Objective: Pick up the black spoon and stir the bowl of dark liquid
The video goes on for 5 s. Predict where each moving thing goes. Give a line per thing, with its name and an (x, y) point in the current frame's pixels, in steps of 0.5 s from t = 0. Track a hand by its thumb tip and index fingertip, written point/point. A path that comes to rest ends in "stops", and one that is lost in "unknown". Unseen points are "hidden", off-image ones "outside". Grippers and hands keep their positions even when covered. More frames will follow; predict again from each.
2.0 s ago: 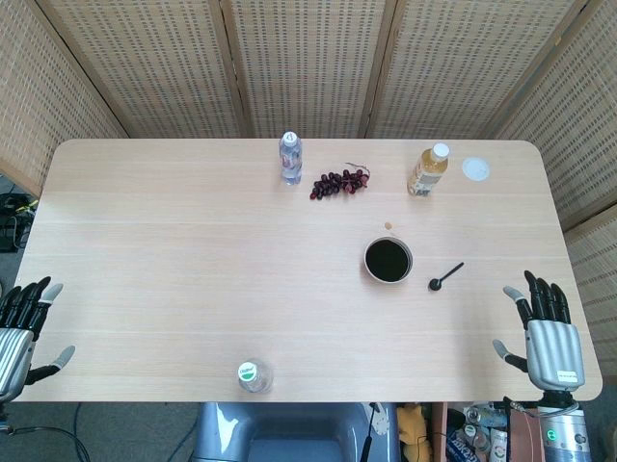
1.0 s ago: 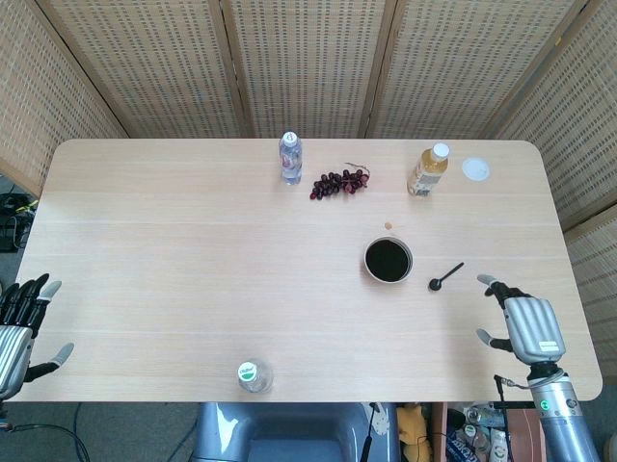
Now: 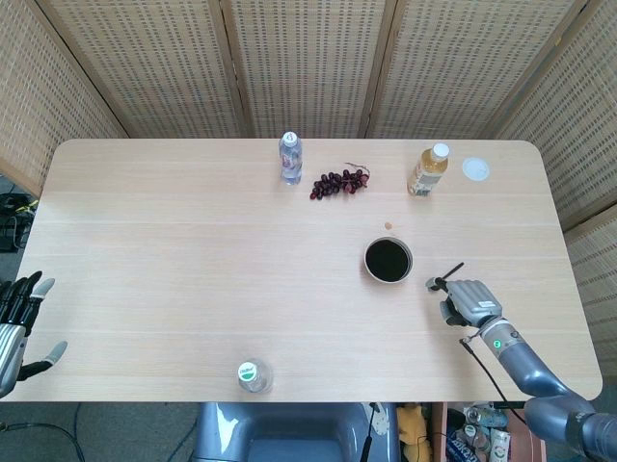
black spoon: (444, 278) (444, 278) (446, 276) (442, 272) (441, 271) (441, 272) (443, 281) (448, 292) (450, 296) stops
right robot hand: (443, 303)/(427, 285) (442, 299)/(428, 284) (442, 299)/(428, 285) (450, 306)/(436, 290) (451, 304)/(437, 289) (453, 302)/(440, 287) (460, 309)/(446, 294) (476, 315)/(463, 299) (472, 311)/(459, 295) (452, 301)/(438, 287) (449, 305)/(436, 291)

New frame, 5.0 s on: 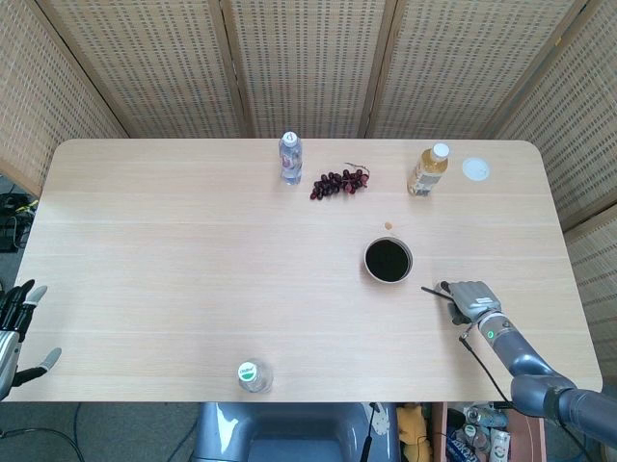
black spoon: (448, 297) (443, 307) (442, 311) (442, 313) (441, 314) stops
left robot hand: (60, 349)/(46, 286) (60, 349)/(46, 286) (60, 349)/(47, 287) (60, 350)/(46, 288) (60, 351)/(47, 289) (61, 351)/(48, 289) (60, 352)/(48, 290) (58, 353)/(45, 290) (55, 355)/(40, 292) stops
right robot hand: (449, 305)/(436, 291) (444, 316)/(430, 302) (442, 318)/(427, 304) (441, 320)/(425, 308) (438, 326)/(423, 313) (435, 328)/(420, 311) (430, 324)/(419, 305) (429, 324)/(422, 309) (430, 324)/(425, 315) (425, 324)/(421, 318) (426, 327)/(421, 320)

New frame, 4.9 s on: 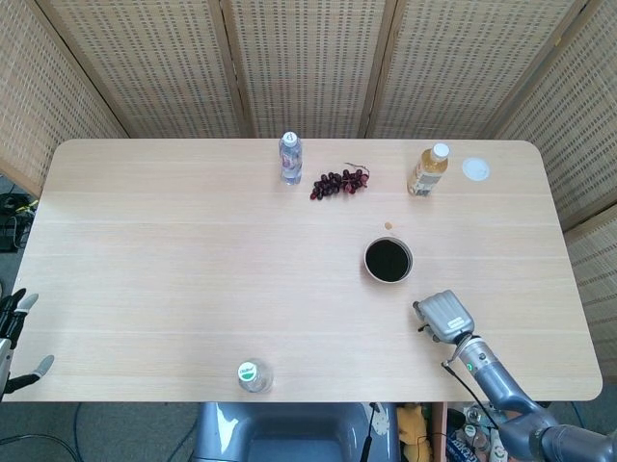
black spoon: (440, 319) (440, 319) (442, 319) (439, 314) (437, 314) (431, 308) (410, 285) (389, 265) (385, 261) stops
left robot hand: (52, 356)/(37, 295) (51, 357)/(35, 295) (51, 357)/(36, 295) (50, 358)/(33, 296) (49, 358)/(33, 296) (49, 358)/(33, 296) (51, 359)/(34, 297) (48, 361)/(31, 299) (45, 362)/(27, 301) stops
right robot hand: (425, 326)/(421, 320) (427, 328)/(422, 320) (427, 329)/(422, 321) (426, 328)/(422, 321) (425, 325)/(421, 320) (417, 319)/(414, 315) (397, 295)/(393, 291) (375, 269)/(372, 267) (372, 263)/(369, 259) (376, 258)/(373, 254) (372, 261)/(368, 257)

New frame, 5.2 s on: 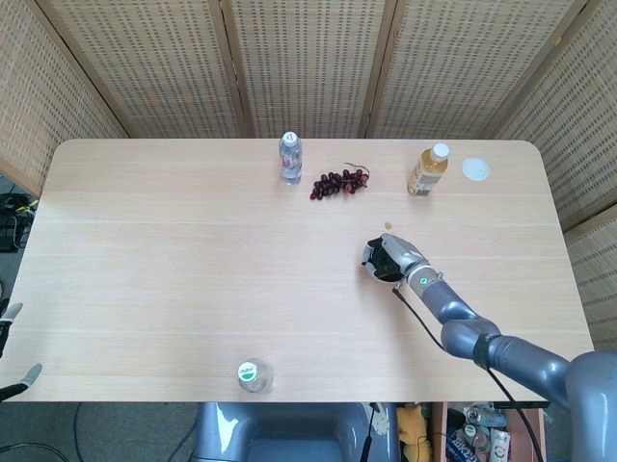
black spoon: (382, 260) (386, 262) (383, 261) (390, 257) (382, 260) (387, 259) (385, 259) (386, 266) (381, 275) (384, 268) (383, 266)
right robot hand: (367, 265)/(363, 261) (373, 267)/(369, 263) (368, 267)/(364, 264) (377, 258)/(374, 254) (367, 265)/(363, 262) (373, 264)/(369, 261) (371, 263)/(368, 260) (375, 269)/(371, 262) (371, 281)/(366, 264) (369, 288)/(362, 252) (386, 288)/(375, 251)

